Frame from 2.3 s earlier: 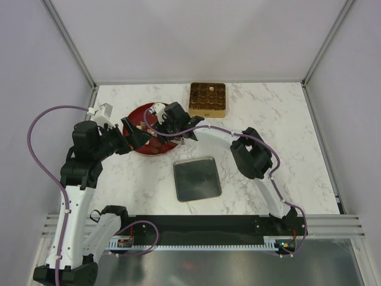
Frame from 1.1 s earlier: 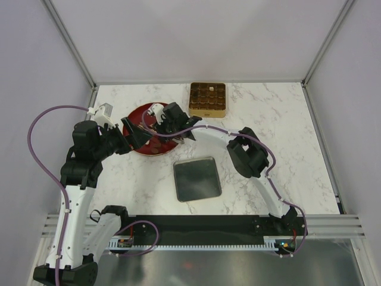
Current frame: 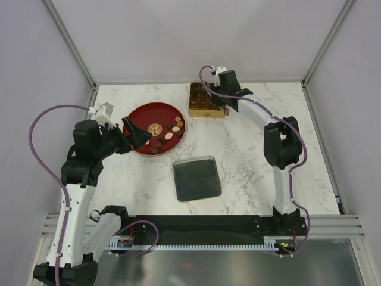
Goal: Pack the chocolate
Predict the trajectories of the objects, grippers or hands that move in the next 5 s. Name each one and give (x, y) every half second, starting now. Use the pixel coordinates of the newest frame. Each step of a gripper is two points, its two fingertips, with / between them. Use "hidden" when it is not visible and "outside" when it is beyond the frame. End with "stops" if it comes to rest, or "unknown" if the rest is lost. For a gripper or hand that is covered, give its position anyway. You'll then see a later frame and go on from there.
metal tongs: (215, 100) (217, 104) (217, 104) (216, 103) (206, 102) (176, 139) (168, 152) (168, 152) (166, 147) (177, 125) (216, 105)
small white chocolate: (147, 142) (147, 142) (147, 142) (147, 142) (147, 142) (147, 142) (147, 142) (147, 142) hidden (159, 111) hidden
robot's right gripper: (213, 101)/(219, 99) (214, 106)/(220, 104) (214, 106)/(220, 104) (214, 107)/(221, 105) (201, 100)/(208, 97) (167, 144)/(173, 138) (164, 154)/(169, 148) (166, 153)/(171, 146) (165, 148)/(169, 144) (172, 129)/(177, 126) (213, 104)/(219, 103)

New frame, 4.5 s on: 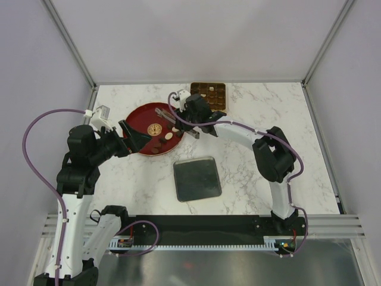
metal tongs: (177, 123) (219, 103) (222, 102) (218, 104) (204, 112) (186, 138) (184, 146) (182, 145) (191, 134) (220, 111) (229, 105)
small white chocolate: (159, 111) hidden hidden hidden hidden (211, 95) stops
dark chocolate: (163, 141) (163, 141) (163, 141) (163, 141) (163, 141) (163, 141) (163, 141) (163, 137) (174, 123) (209, 95) (220, 90)
robot's left gripper: (135, 140)/(150, 136) (137, 144)/(151, 138) (137, 146)/(152, 140) (137, 146)/(152, 140) (137, 147)/(152, 142) (137, 148)/(152, 143) (137, 148)/(152, 143) (137, 148)/(152, 143) (137, 148)/(151, 143) (137, 150)/(152, 144) (138, 151)/(153, 146)
robot's right gripper: (177, 126)/(181, 123) (216, 104)/(221, 103) (219, 105)/(226, 104) (218, 105)/(226, 103) (200, 111)/(207, 108) (180, 146)/(186, 141) (181, 150)/(186, 144) (181, 150)/(185, 146) (182, 135)/(186, 133) (220, 108)/(224, 107) (228, 104)/(233, 104)

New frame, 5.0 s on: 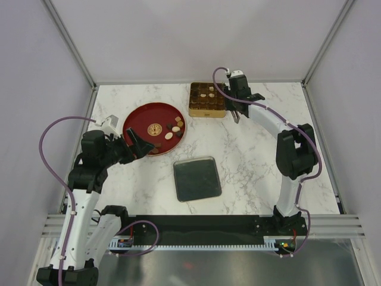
metal tongs: (229, 105) (229, 107) (228, 103) (201, 119) (194, 132) (187, 145) (183, 149) (182, 141) (194, 120) (227, 104) (230, 108)
rectangular brown chocolate: (157, 145) (157, 145) (157, 145) (157, 145) (157, 145) (157, 145) (157, 144) (159, 134) (176, 106) (218, 86) (221, 93)
robot's right gripper: (228, 105)/(233, 104) (227, 108)/(233, 107) (225, 105)/(232, 104) (196, 125)/(202, 121) (184, 147)/(188, 140) (185, 152)/(189, 145) (182, 153)/(185, 146) (180, 147)/(183, 142) (189, 123)/(194, 120) (227, 104)/(233, 103) (228, 109)/(234, 108)

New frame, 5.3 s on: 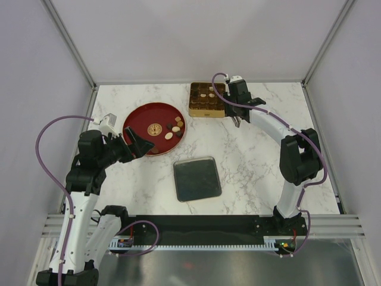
metal tongs: (230, 110) (230, 111) (230, 111) (212, 112) (187, 133) (184, 136) (183, 135) (184, 136) (182, 134) (191, 118) (209, 108)
dark chocolate: (170, 126) (170, 126) (170, 126) (170, 126) (170, 126) (170, 126) (170, 126) (169, 126) (168, 124) (176, 107) (197, 95)
robot's right gripper: (227, 111)/(234, 110) (227, 113)/(234, 112) (226, 113)/(234, 112) (212, 113)/(220, 111) (185, 136)/(191, 132) (180, 139)/(187, 134) (180, 137)/(187, 132) (182, 138)/(188, 133) (179, 137)/(184, 133) (180, 125)/(185, 123) (216, 104)/(221, 103)

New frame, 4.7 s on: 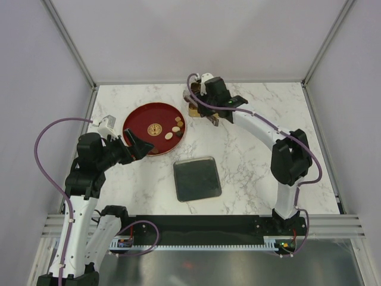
metal tongs: (201, 109) (217, 106) (221, 106) (220, 107) (213, 108) (189, 138) (186, 144) (184, 147) (182, 145) (189, 132) (204, 112)
dark chocolate: (188, 95) (206, 94) (211, 97) (211, 101) hidden (211, 101) (211, 101) (211, 101) (211, 101) (211, 101) hidden
oval white chocolate: (168, 136) (168, 136) (168, 136) (168, 136) (168, 136) (168, 136) (168, 136) (168, 136) (167, 134) (175, 120) (192, 98)
robot's right gripper: (199, 111)/(204, 109) (218, 106)/(224, 105) (219, 110)/(225, 108) (218, 109)/(226, 106) (210, 109)/(217, 106) (186, 141)/(192, 136) (183, 148)/(191, 142) (181, 150)/(188, 144) (180, 148)/(185, 144) (181, 140)/(186, 137) (210, 109)/(215, 108)

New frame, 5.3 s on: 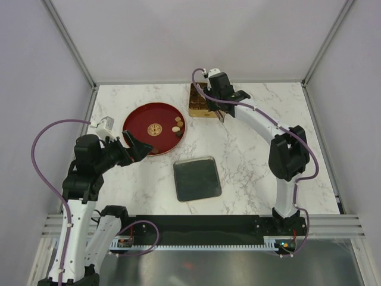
metal tongs: (211, 104) (212, 109) (212, 109) (211, 108) (195, 121) (180, 147) (178, 150) (177, 150) (179, 146) (188, 123) (201, 109)
oval white chocolate: (200, 89) (202, 98) (203, 101) (203, 102) hidden (203, 102) (203, 102) (203, 102) (203, 102) hidden hidden
oval brown chocolate: (155, 151) (155, 151) (155, 151) (155, 151) (155, 151) (155, 151) (155, 151) (155, 151) (157, 142) (170, 111) (187, 94)
robot's right gripper: (209, 105)/(214, 104) (210, 109)/(215, 107) (209, 110)/(216, 108) (209, 110)/(216, 107) (192, 122)/(198, 118) (179, 151)/(183, 144) (177, 154)/(181, 147) (176, 155)/(180, 148) (178, 150)/(181, 146) (183, 130)/(186, 127) (205, 107)/(209, 106)

